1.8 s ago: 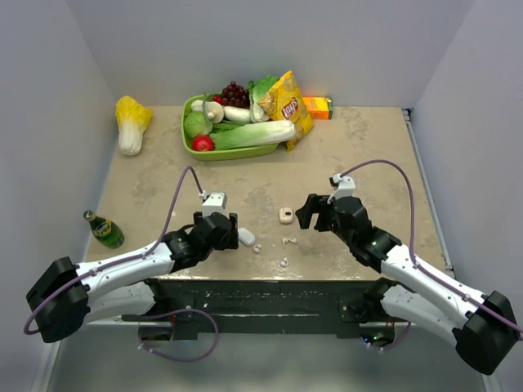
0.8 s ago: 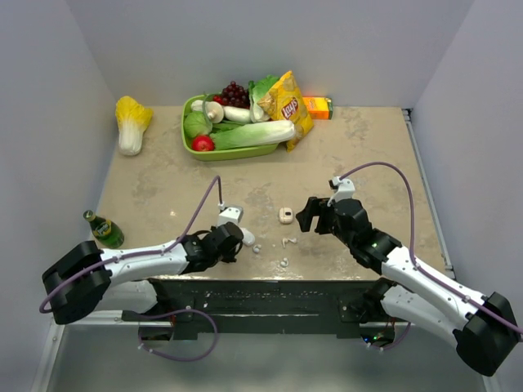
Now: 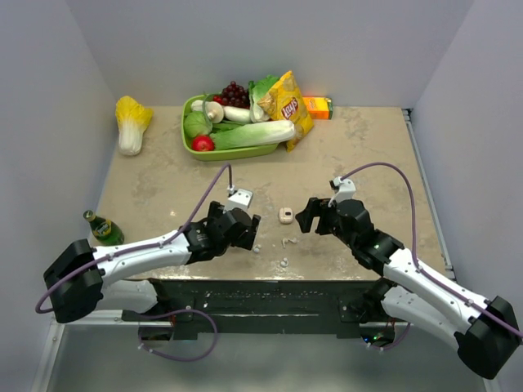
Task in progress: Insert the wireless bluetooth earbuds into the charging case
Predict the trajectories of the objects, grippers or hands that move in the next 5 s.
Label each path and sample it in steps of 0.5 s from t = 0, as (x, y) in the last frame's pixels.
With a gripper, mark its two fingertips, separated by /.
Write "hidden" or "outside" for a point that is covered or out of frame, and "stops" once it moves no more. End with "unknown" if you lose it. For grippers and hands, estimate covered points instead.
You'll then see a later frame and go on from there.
robot's left gripper: (222, 223)/(249, 233) (230, 216)/(253, 231) (231, 229)/(252, 245) (231, 227)/(251, 244) (234, 227)/(255, 244) (233, 230)/(257, 242) (235, 230)/(259, 240) (236, 230)/(259, 239) (232, 230)/(255, 239) stops

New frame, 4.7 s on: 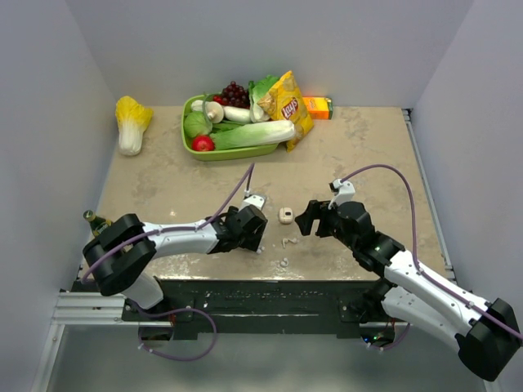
white charging case: hidden (252, 215) (260, 232) (266, 238) (265, 237) (265, 236) (265, 232) stops
robot's left gripper: (235, 232)/(254, 239) (243, 210)/(262, 219) (257, 222)/(269, 240) (264, 227)/(273, 248) (264, 224)/(273, 246) (263, 222)/(272, 244) (261, 220)/(272, 241) stops
robot's right gripper: (296, 218)/(318, 216) (290, 206)/(311, 202) (278, 203)/(299, 195) (264, 222)/(284, 212) (261, 227)/(281, 217) (261, 228)/(281, 218) (264, 224)/(285, 215) (270, 223)/(289, 214) (263, 224)/(276, 219) (264, 223)/(272, 219) (266, 223)/(269, 222)

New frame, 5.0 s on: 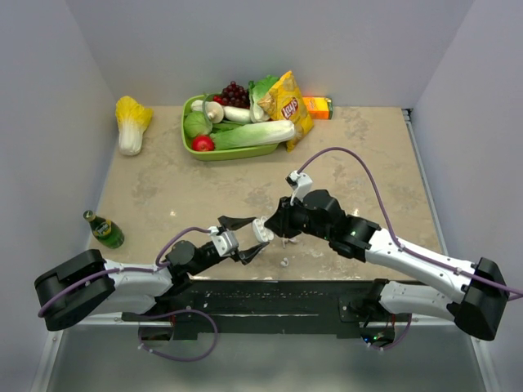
white charging case: (262, 229) (267, 225) (275, 219) (281, 218) (283, 222) (282, 224) (281, 224) (280, 224) (280, 224) (280, 225) (261, 231)
robot's left gripper: (257, 219)/(269, 241) (257, 217)/(270, 238) (261, 203)/(279, 229) (275, 216)/(288, 242) (281, 216)/(286, 240) (284, 218)/(287, 241) (286, 223)/(288, 233) (286, 222)/(288, 235) (287, 225)/(288, 232) (287, 226)/(288, 233) (267, 230)/(269, 238)
robot's right gripper: (266, 223)/(269, 222) (268, 221)/(270, 220) (281, 210)/(283, 209) (286, 202)/(288, 200) (286, 214)/(287, 212) (285, 215)/(286, 213) (285, 215)/(286, 213) (285, 215)/(286, 213) (285, 214)/(286, 213) (284, 215)/(286, 213) (287, 203)/(302, 193)

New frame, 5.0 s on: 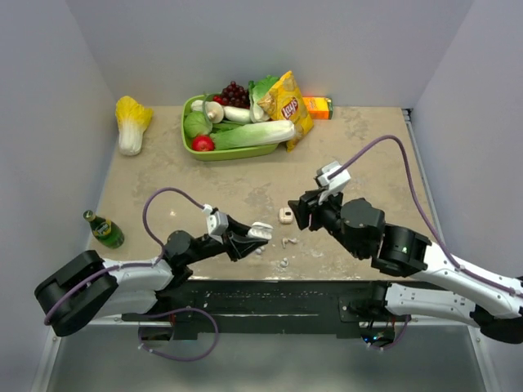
white charging case: (260, 231) (256, 231) (263, 221) (262, 214) (253, 222) (250, 225) (247, 229) (249, 231) stops
robot's left gripper: (265, 232)/(267, 239) (260, 232)/(263, 239) (271, 220)/(273, 227) (271, 211)/(272, 220) (255, 225)/(257, 232) (253, 226)/(255, 234) (253, 229)/(256, 237) (257, 231)/(259, 239) stops
robot's right gripper: (289, 201)/(304, 192) (288, 217)/(305, 211) (280, 213)/(296, 204) (291, 214)/(306, 210) (279, 233)/(287, 231) (267, 247)/(272, 243) (281, 246)/(289, 243) (289, 262)/(295, 260) (285, 263)/(292, 261) (280, 261)/(287, 260) (286, 258)/(286, 258)

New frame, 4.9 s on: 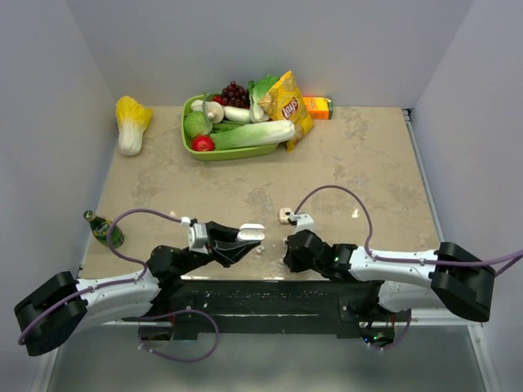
white charging case: (251, 233) (251, 233) (249, 232) (245, 219) (261, 212) (238, 218) (227, 220) (229, 225) stops
white earbud: (284, 262) hidden hidden hidden hidden hidden hidden (266, 234) stops
robot's left gripper: (257, 232)/(259, 240) (257, 232)/(260, 240) (256, 231)/(258, 239) (250, 221)/(254, 229) (267, 210)/(270, 218) (244, 221)/(247, 229) (234, 217)/(237, 224) (236, 223)/(239, 230) stops
robot's right gripper: (285, 259)/(285, 259) (273, 244)/(273, 244) (279, 238)/(279, 238) (292, 215)/(292, 215) (298, 225)/(298, 225) (282, 239)/(282, 239) (264, 232)/(264, 232) (268, 231)/(268, 231) (268, 228)/(275, 222) (267, 222)/(276, 220) (266, 228)/(275, 228)

